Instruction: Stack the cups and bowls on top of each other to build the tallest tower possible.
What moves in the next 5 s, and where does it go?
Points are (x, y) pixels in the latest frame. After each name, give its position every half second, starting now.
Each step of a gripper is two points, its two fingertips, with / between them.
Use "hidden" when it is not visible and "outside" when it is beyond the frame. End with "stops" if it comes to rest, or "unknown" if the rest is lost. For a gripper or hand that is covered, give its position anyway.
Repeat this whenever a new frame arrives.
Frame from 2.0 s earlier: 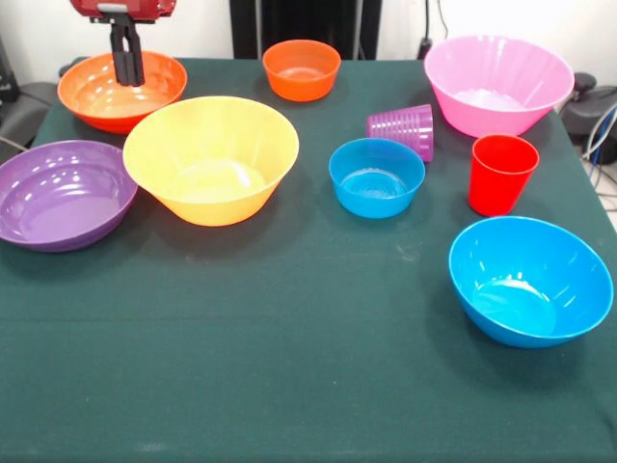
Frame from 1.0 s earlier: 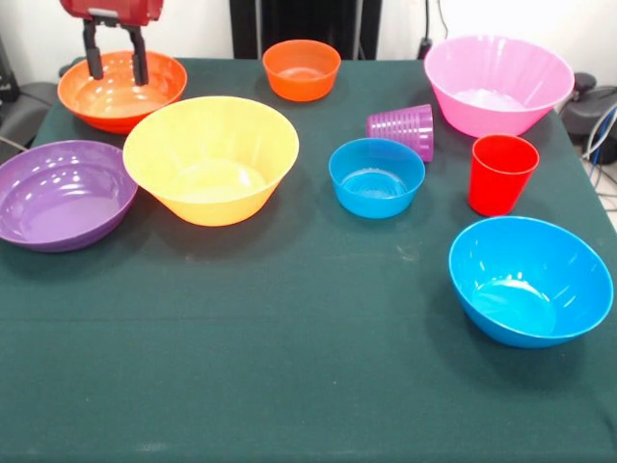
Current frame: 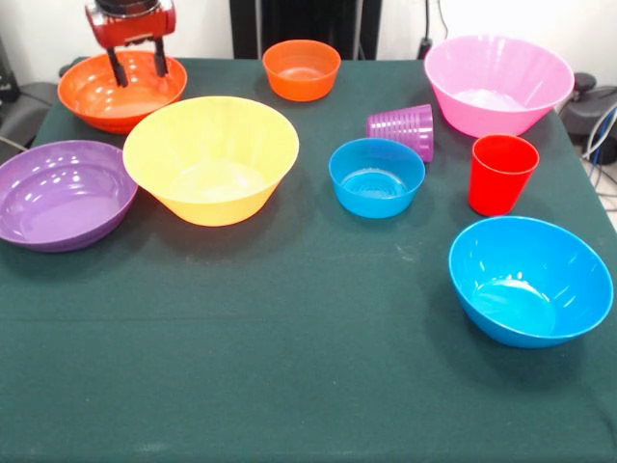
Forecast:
shallow orange bowl: (122, 92) (122, 92) (121, 93) (121, 93) (121, 93) (121, 93) (121, 93) (133, 92) (135, 73) (134, 37) (144, 27)
gripper: (162, 77)/(133, 86) (144, 93)/(117, 103) (118, 98)/(89, 106) (97, 93)/(66, 101) (82, 100)/(50, 106) (94, 117)/(63, 124) (106, 125)/(90, 130) (100, 116)/(93, 117) (76, 77)/(76, 77) (73, 20)/(73, 20) (83, 14)/(83, 14)

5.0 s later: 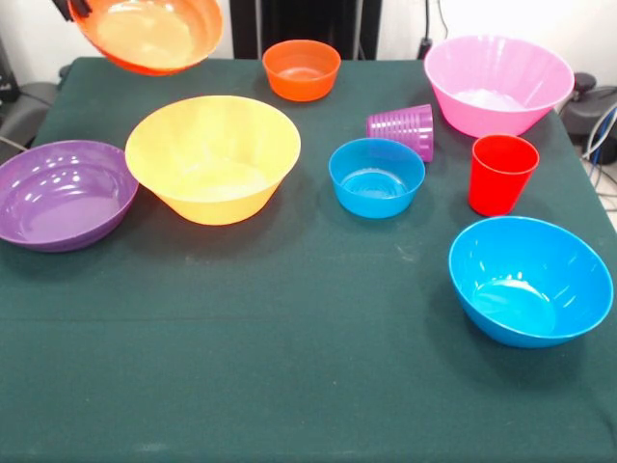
shallow orange bowl: (146, 26) (151, 80) (180, 141) (214, 155) (230, 151) (228, 160) (214, 180) stops
large yellow bowl: (213, 159) (213, 159) (213, 160) (211, 162) (212, 169) stops
gripper: (83, 14)/(83, 14) (86, 73)/(86, 73) (112, 138)/(112, 138) (153, 161)/(153, 161) (177, 165)/(177, 165) (178, 154)/(177, 154) (174, 152)/(138, 166) (161, 151)/(123, 164) (234, 126)/(195, 141) (280, 83)/(245, 98) (306, 76)/(273, 91)

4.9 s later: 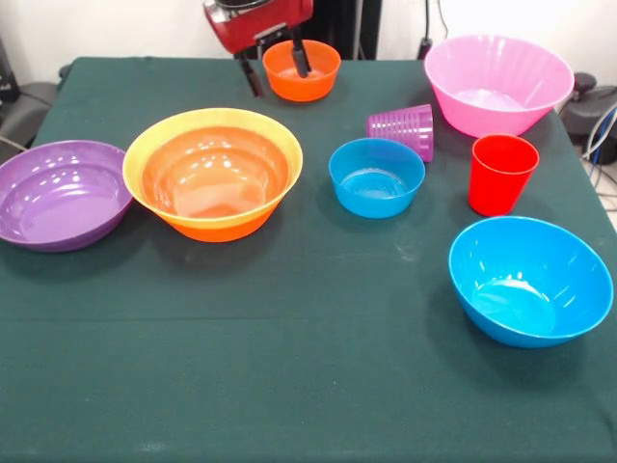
gripper: (306, 76)/(273, 91) (352, 107)/(317, 121) (418, 123)/(381, 137) (451, 150)/(411, 164) (476, 185)/(434, 200) (488, 191)/(446, 206) (508, 183)/(464, 199) (532, 172)/(489, 191) (540, 157)/(500, 175) (539, 139)/(502, 157) (526, 141)/(491, 158)

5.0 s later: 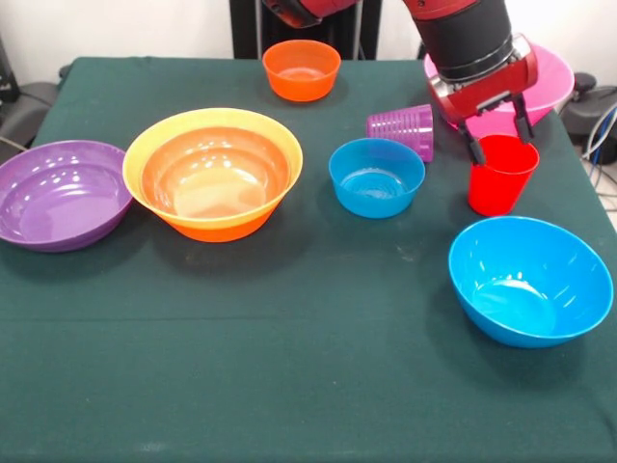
gripper: (527, 141)/(492, 158) (503, 142)/(468, 157) (478, 148)/(444, 161) (475, 162)/(441, 175) (474, 176)/(441, 188) (477, 170)/(445, 182) (473, 162)/(442, 175) (474, 162)/(442, 174) (445, 149)/(411, 161) (395, 145)/(360, 156) (414, 144)/(381, 159)

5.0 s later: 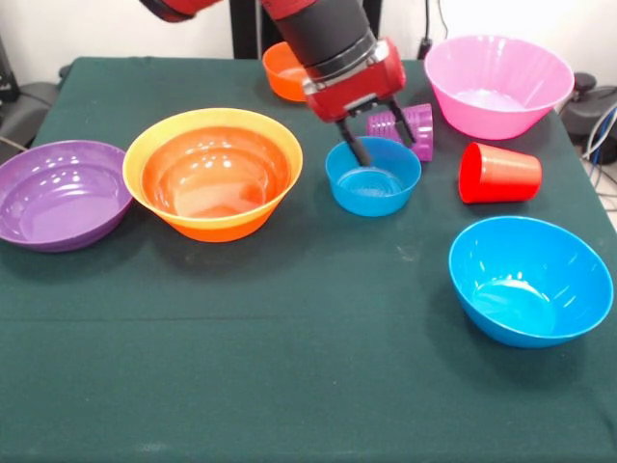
gripper: (417, 143)/(384, 158) (482, 125)/(449, 144) (514, 113)/(480, 136) (524, 119)/(492, 141) (525, 125)/(493, 146) (508, 133)/(477, 153) (493, 138)/(461, 156) (495, 147)/(465, 165) (513, 152)/(484, 170) (527, 148)/(498, 167) (534, 153)/(505, 173)

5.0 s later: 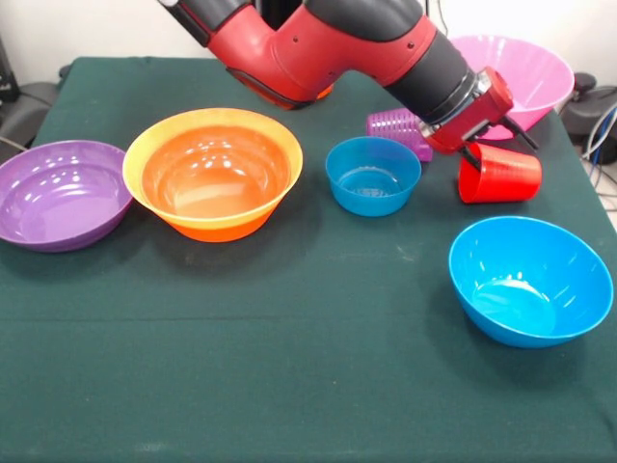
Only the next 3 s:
red cup: (498, 174) (499, 176) (501, 174) (488, 172) (417, 172) (337, 178) (283, 173)
small blue bowl: (373, 176) (373, 176) (373, 176) (371, 176) (351, 174) (327, 164) (327, 164)
gripper: (533, 152)/(504, 172) (531, 168)/(514, 180) (528, 168)/(528, 168) (516, 166)/(516, 166) (451, 164)/(451, 164) (362, 178)/(362, 178) (312, 175)/(312, 175)

